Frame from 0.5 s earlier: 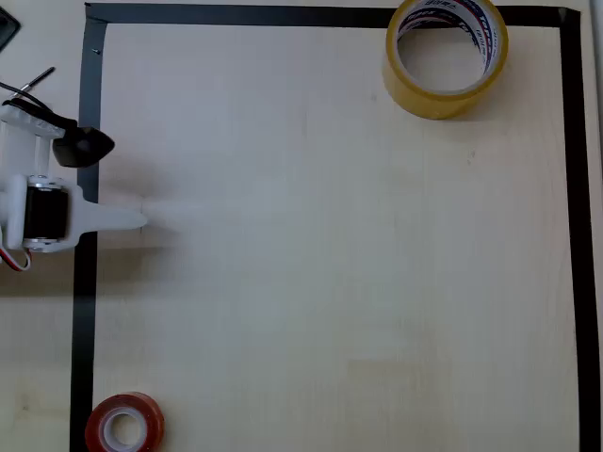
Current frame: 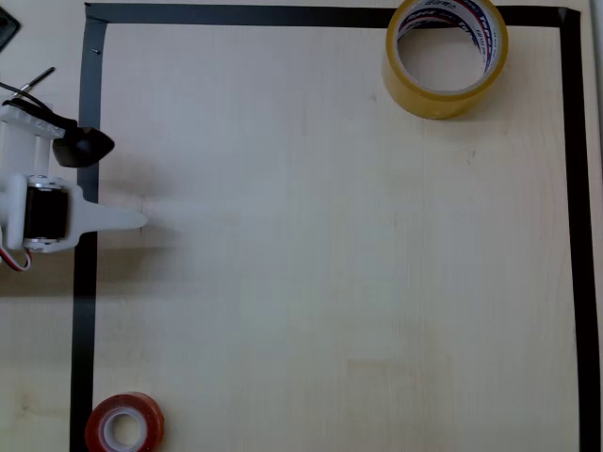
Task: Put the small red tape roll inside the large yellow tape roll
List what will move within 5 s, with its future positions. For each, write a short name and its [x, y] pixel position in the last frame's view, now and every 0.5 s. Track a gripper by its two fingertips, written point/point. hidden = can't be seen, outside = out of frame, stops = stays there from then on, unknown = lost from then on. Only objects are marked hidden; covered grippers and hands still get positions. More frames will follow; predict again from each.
small red tape roll: [124, 427] [124, 427] [124, 427] [124, 427] [124, 427] [124, 427] [127, 419] [140, 383] [153, 346] [157, 197] [219, 85]
gripper: [148, 226]/[148, 226] [126, 233]/[126, 233] [135, 298]/[135, 298] [118, 338]/[126, 340] [86, 378]/[105, 386] [84, 397]/[103, 409] [92, 400]/[111, 412] [92, 400]/[101, 405] [106, 390]/[115, 394] [133, 193]/[140, 188] [214, 115]/[219, 108]

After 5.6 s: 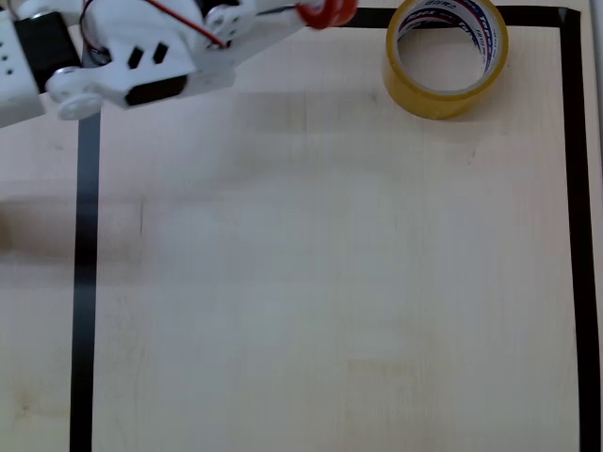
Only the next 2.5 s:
small red tape roll: [324, 1] [388, 0] [444, 5] [456, 21] [442, 42] [431, 58]
gripper: [323, 16]/[327, 7] outside [441, 32]/[446, 25] [435, 20]/[447, 7] [302, 109]/[302, 109] [132, 235]/[132, 235]

